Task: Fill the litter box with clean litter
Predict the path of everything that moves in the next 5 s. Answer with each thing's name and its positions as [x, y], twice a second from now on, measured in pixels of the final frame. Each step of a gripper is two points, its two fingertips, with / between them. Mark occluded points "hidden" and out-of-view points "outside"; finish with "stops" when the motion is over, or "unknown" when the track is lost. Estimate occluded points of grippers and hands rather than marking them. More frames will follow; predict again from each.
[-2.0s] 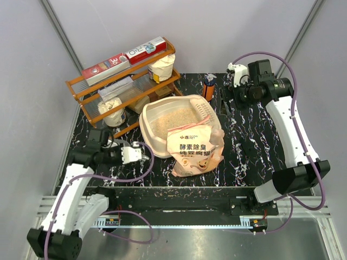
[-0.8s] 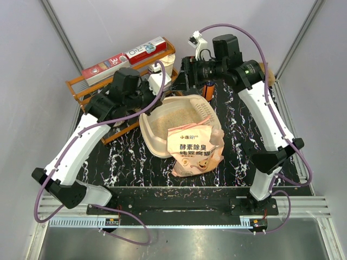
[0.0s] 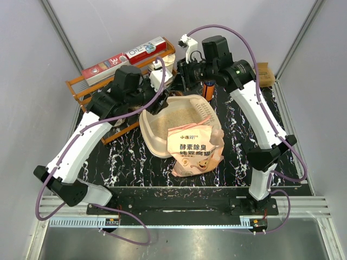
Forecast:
metal scoop: [163, 95] [174, 109] [176, 112] [177, 113] [177, 113] [177, 113] [188, 104] [211, 93] [223, 107] [231, 109] [229, 114]
robot's left gripper: [161, 96]/[168, 104] [155, 95]/[163, 111] [173, 104]/[173, 104] [176, 104]/[176, 104] [178, 106]/[178, 106] [175, 104]/[175, 104] [176, 104]/[176, 104] [171, 101]/[178, 117] [183, 122]/[186, 132] [188, 129]/[188, 139] [191, 130]/[191, 131]
robot's right gripper: [170, 88]/[172, 87] [185, 106]/[187, 103] [185, 107]/[186, 105] [183, 104]/[187, 100] [182, 99]/[187, 96] [182, 101]/[188, 97] [183, 101]/[186, 99] [223, 75]/[227, 74] [230, 97]/[234, 95] [237, 99]/[242, 97] [233, 104]/[237, 102]

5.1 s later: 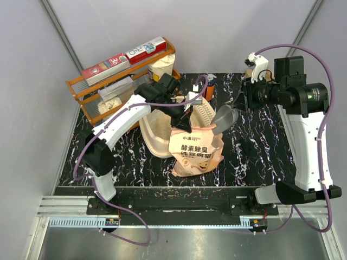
metal scoop: [228, 116] [227, 117] [222, 125] [220, 134] [218, 137] [214, 140] [215, 141] [220, 138] [226, 135] [228, 132] [228, 128]
robot's right gripper: [232, 106]/[236, 104] [233, 106]/[236, 104] [223, 114]/[227, 112] [220, 127]/[224, 126] [215, 141]/[219, 141] [206, 140]/[209, 140] [213, 133]/[214, 135] [225, 131]/[227, 132] [233, 127]/[235, 128] [236, 125]/[237, 126] [238, 121]/[238, 122]

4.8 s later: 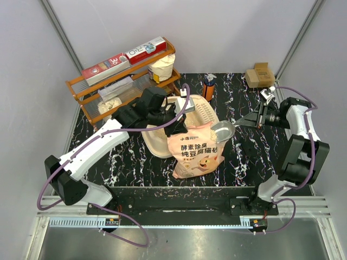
metal scoop: [228, 130] [229, 126] [229, 124] [229, 122] [224, 119] [213, 114] [211, 111] [208, 106] [206, 107] [205, 110] [211, 116]
robot's left gripper: [187, 130]/[187, 130] [186, 129]/[186, 129] [185, 130]/[185, 130] [185, 130]/[185, 130] [184, 130]/[184, 130] [184, 132]/[184, 132] [182, 134]/[182, 134] [182, 134]/[182, 134] [181, 133]/[181, 133] [180, 135]/[180, 135] [180, 136]/[180, 136]
robot's right gripper: [236, 122]/[236, 123] [241, 118]/[241, 119] [242, 117]/[242, 118] [242, 115]/[242, 117] [242, 109]/[241, 111] [223, 106]/[223, 107] [221, 101]/[221, 102] [214, 97]/[215, 98] [202, 106]/[204, 105] [208, 102]/[211, 101] [217, 96]/[221, 94]

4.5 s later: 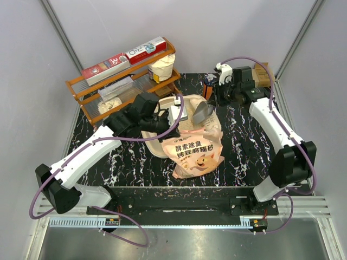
metal scoop: [205, 110] [211, 117] [218, 123] [220, 129] [216, 136] [216, 142] [216, 142] [211, 143] [208, 142] [215, 138] [220, 135]
robot's left gripper: [180, 135]/[180, 135] [180, 136]/[180, 136] [180, 136]/[180, 136] [180, 135]/[180, 135] [183, 133]/[183, 133] [183, 133]/[183, 133] [188, 138]/[188, 138] [189, 137]/[189, 137] [190, 137]/[190, 137] [188, 136]/[188, 136] [187, 135]/[187, 135]
robot's right gripper: [208, 102]/[211, 101] [218, 96]/[221, 94] [226, 111]/[229, 108] [224, 120]/[227, 117] [216, 129]/[217, 125] [216, 138]/[219, 136] [217, 134]/[221, 133] [210, 140]/[213, 138] [209, 137]/[212, 137] [221, 129]/[222, 131] [227, 125]/[228, 127]

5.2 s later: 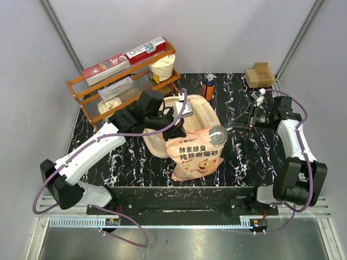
metal scoop: [221, 134] [222, 126] [223, 118] [217, 113] [200, 111] [196, 107] [218, 102] [220, 113] [216, 129] [214, 139] [212, 141]
robot's right gripper: [228, 125]/[228, 126] [231, 119]/[231, 120] [234, 109]/[234, 110] [233, 101]/[233, 102] [206, 99]/[208, 99] [187, 103]/[189, 100] [216, 88]/[219, 85] [224, 118]/[227, 115] [215, 126]/[217, 123] [212, 133]/[215, 131] [212, 140]/[215, 139]

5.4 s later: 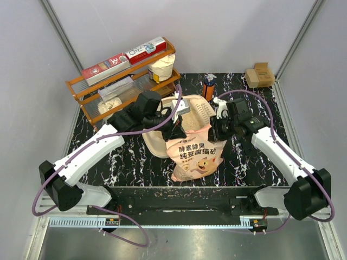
metal scoop: [207, 142] [204, 140] [213, 138] [218, 135] [221, 134] [223, 131] [223, 123] [220, 114] [202, 108] [189, 104] [216, 96]
robot's left gripper: [187, 136]/[187, 136] [187, 135]/[187, 135] [186, 135]/[186, 135] [184, 134]/[184, 134] [183, 134]/[183, 134] [183, 134]/[183, 134] [181, 133]/[181, 133] [180, 133]/[180, 133] [180, 134]/[180, 134] [178, 136]/[178, 136] [178, 136]/[178, 136]
robot's right gripper: [206, 140]/[209, 139] [203, 135]/[204, 136] [217, 126]/[218, 127] [226, 123]/[226, 125] [230, 123]/[230, 125] [234, 120]/[234, 122] [236, 114]/[236, 117] [237, 104]/[237, 107] [211, 90]/[212, 91] [180, 93]/[183, 91] [218, 84]/[222, 82]

